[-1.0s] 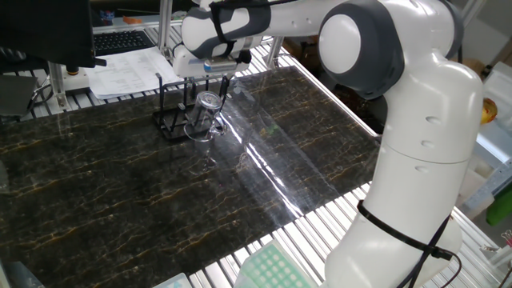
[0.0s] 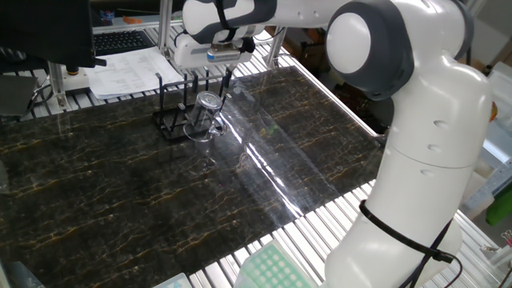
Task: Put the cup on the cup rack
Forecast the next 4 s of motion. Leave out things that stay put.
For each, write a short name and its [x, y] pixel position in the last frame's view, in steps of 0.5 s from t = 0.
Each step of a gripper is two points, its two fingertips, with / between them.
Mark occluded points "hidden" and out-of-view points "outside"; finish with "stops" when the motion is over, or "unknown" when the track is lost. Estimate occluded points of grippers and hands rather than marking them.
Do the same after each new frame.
gripper: [223, 88]/[196, 92] [225, 80]/[197, 83] [226, 80]/[195, 84] [230, 81]/[199, 87] [235, 78]/[204, 85] [237, 79]/[207, 87] [237, 83]/[207, 89] [237, 89]/[207, 94] [237, 90]/[207, 96]

